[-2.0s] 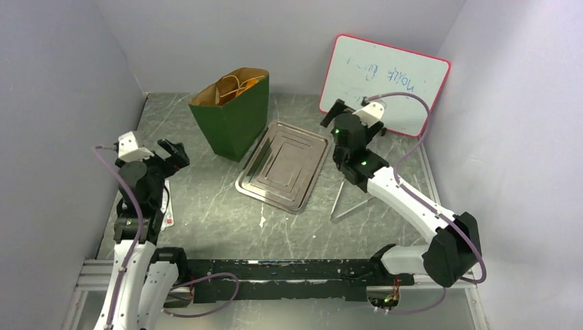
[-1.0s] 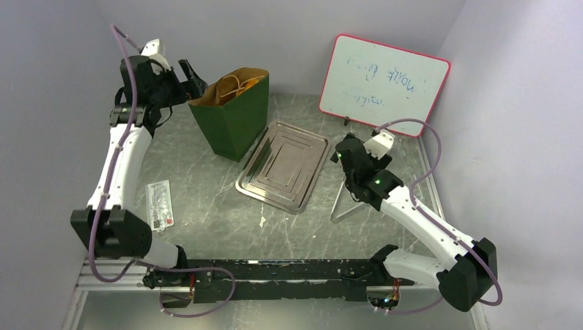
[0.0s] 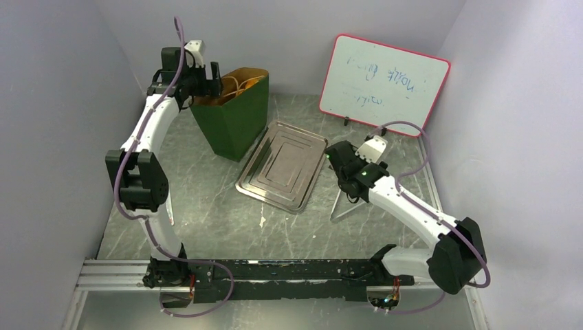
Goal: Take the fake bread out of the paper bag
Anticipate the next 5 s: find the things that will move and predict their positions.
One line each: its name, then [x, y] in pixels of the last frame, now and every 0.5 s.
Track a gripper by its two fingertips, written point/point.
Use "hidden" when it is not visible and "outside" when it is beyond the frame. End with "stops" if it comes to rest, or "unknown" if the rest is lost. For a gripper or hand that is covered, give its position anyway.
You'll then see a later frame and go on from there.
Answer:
green paper bag: [231, 112] [227, 111] [222, 109] [221, 108] [220, 108] [220, 108] [220, 108] [218, 108] [219, 108] [214, 110] [212, 112]
long orange fake bread: [242, 92] [236, 88] [230, 87] [229, 87] [228, 87] [228, 87] [228, 87] [223, 81] [228, 84] [222, 97] [219, 104]
robot's left gripper: [203, 86]/[225, 88] [209, 92]/[211, 92] [197, 71]/[199, 71] [187, 68]/[211, 74] [186, 70]/[209, 74] [183, 77]/[207, 80] [186, 79]/[209, 82] [202, 90]/[208, 91] [208, 88]/[210, 89] [199, 82]/[201, 82] [202, 87]/[204, 88]
robot's right gripper: [343, 161]/[367, 176] [340, 172]/[364, 186] [341, 190]/[365, 203] [339, 188]/[363, 201] [336, 188]/[360, 200] [334, 188]/[358, 200] [333, 189]/[357, 201] [333, 191]/[357, 202] [335, 187]/[359, 198] [338, 185]/[363, 198] [341, 195]/[365, 208]

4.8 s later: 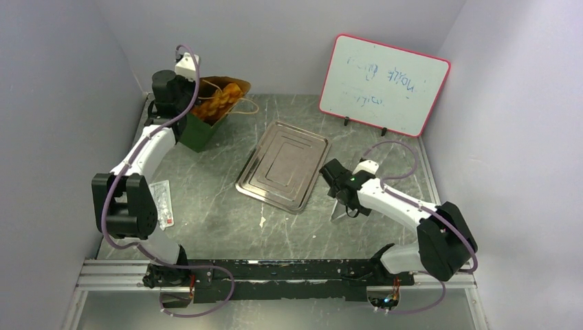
green paper bag: [211, 110] [213, 115] [214, 119] [222, 126] [231, 133] [233, 136] [234, 137] [234, 138] [234, 139] stops
metal tongs: [350, 194] [349, 193] [347, 191] [349, 188] [348, 187] [337, 185] [324, 179] [309, 175] [284, 181] [270, 185] [264, 182]
long orange fake bread: [218, 102] [222, 107] [225, 112] [232, 127] [237, 140] [238, 143] [238, 145] [237, 146] [237, 148] [237, 150] [236, 153]
robot's left gripper: [197, 83]/[199, 83] [204, 92]/[206, 93] [205, 98]/[206, 99] [211, 106]/[213, 107] [224, 115]/[226, 115] [225, 117]/[226, 117] [226, 119]/[227, 119] [226, 120]/[228, 121] [228, 121]/[229, 122] [230, 123]/[231, 124] [229, 126]/[231, 127]
robot's right gripper: [341, 193]/[365, 206] [337, 194]/[361, 207] [339, 193]/[358, 204] [343, 197]/[358, 203] [344, 194]/[358, 200] [333, 194]/[347, 198] [327, 188]/[341, 191] [310, 181]/[323, 182] [287, 189]/[299, 188] [274, 194]/[286, 192] [266, 190]/[278, 188]

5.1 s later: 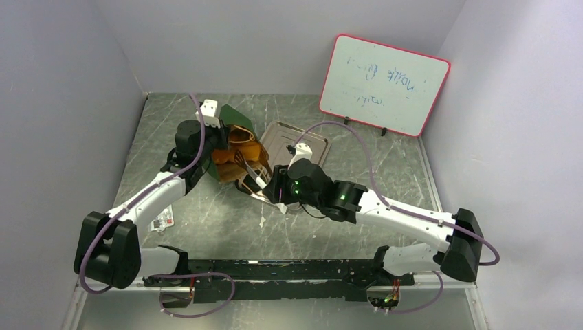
metal tongs: [262, 181] [263, 180] [263, 178] [265, 181] [267, 184] [270, 187] [271, 196] [271, 197] [273, 195] [272, 192] [271, 188]
long orange fake bread: [236, 154] [236, 155] [238, 155] [240, 155] [242, 157] [243, 158] [244, 159] stops
robot's left gripper: [230, 127]/[231, 128] [230, 128]/[232, 128] [234, 131]/[235, 131] [241, 135]/[242, 136] [244, 143]/[246, 144] [245, 143]/[247, 144] [248, 147]/[250, 147] [250, 157]/[251, 157] [247, 154]/[249, 154] stops
robot's right gripper: [265, 190]/[278, 188] [266, 187]/[279, 186] [266, 185]/[277, 185] [265, 186]/[277, 187] [268, 191]/[279, 192] [271, 193]/[282, 194] [269, 201]/[280, 201] [269, 202]/[280, 202] [272, 203]/[282, 203] [273, 199]/[283, 197] [269, 196]/[283, 193]

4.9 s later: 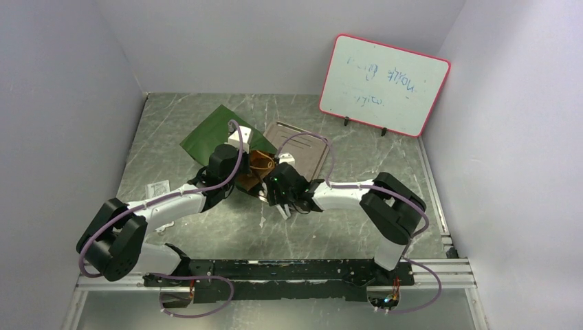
green paper bag: [228, 147] [227, 147] [225, 148] [224, 145] [220, 142] [208, 140] [201, 142] [196, 147] [196, 152] stops
metal tongs: [271, 188] [271, 188] [274, 189] [276, 186] [285, 184] [297, 182] [306, 173] [315, 163] [310, 165] [312, 176] [312, 178]
long orange fake bread: [245, 162] [245, 162] [244, 161] [246, 158] [252, 153] [260, 151] [287, 143] [303, 130] [298, 130] [298, 139] [298, 140]
robot's left gripper: [250, 152]/[252, 152] [249, 152]/[251, 152] [243, 147]/[245, 147] [240, 135]/[242, 135] [238, 131]/[240, 131] [223, 128]/[225, 128] [217, 133]/[218, 133] [207, 136]/[209, 135] [207, 141]/[209, 141] stops
robot's right gripper: [269, 197]/[283, 193] [276, 194]/[279, 194] [276, 198]/[280, 198] [275, 195]/[279, 195] [285, 198]/[290, 198] [296, 196]/[301, 196] [305, 185]/[310, 186] [311, 173]/[315, 175] [304, 173]/[307, 176] [306, 184]/[310, 187] [305, 185]/[312, 191]

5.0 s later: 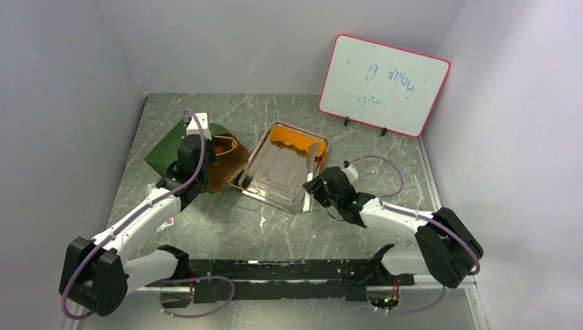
metal tongs: [312, 178] [311, 184] [302, 197] [285, 198] [268, 201] [251, 203] [244, 197] [241, 193] [236, 188] [233, 182] [230, 177]
robot's left gripper: [207, 141]/[209, 141] [208, 141]/[210, 141] [209, 142]/[211, 142] [210, 146]/[212, 146] [212, 148]/[214, 148] [211, 150]/[213, 150] [212, 154]/[213, 154] stops
robot's right gripper: [305, 185]/[312, 191] [307, 189]/[314, 196] [300, 205]/[307, 208] [293, 205]/[301, 206] [271, 209]/[278, 209] [248, 210]/[255, 211] [243, 203]/[249, 208] [237, 197]/[242, 205] [235, 194]/[239, 203] [231, 188]/[234, 197] [225, 181]/[228, 190]

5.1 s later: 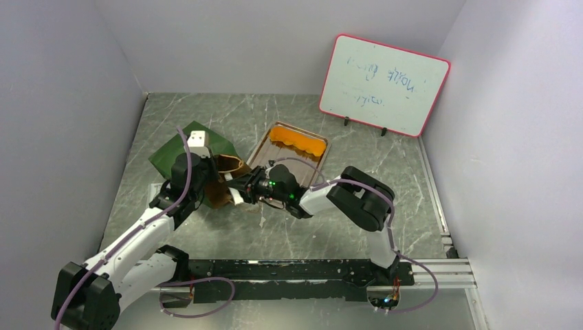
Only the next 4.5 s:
green paper bag: [200, 164] [199, 163] [195, 160] [191, 159] stops
metal tongs: [229, 176] [239, 185] [257, 189] [272, 181] [282, 177] [282, 173] [282, 172] [287, 174] [291, 175] [294, 175]
fake croissant: hidden hidden [235, 169] [255, 155] [272, 153] [271, 156] [266, 157] stops
robot's left gripper: [214, 158]/[216, 158] [214, 158]/[216, 158] [212, 151]/[213, 151] [208, 148]/[210, 147] [199, 146]/[200, 146] stops
robot's right gripper: [225, 184]/[227, 190] [235, 194]/[237, 199] [255, 202]/[257, 207] [274, 191]/[276, 195] [280, 192]/[283, 196] [276, 181]/[279, 184] [279, 182]/[282, 185] [285, 183]/[289, 189] [289, 184]/[293, 190] [294, 180]/[298, 187]

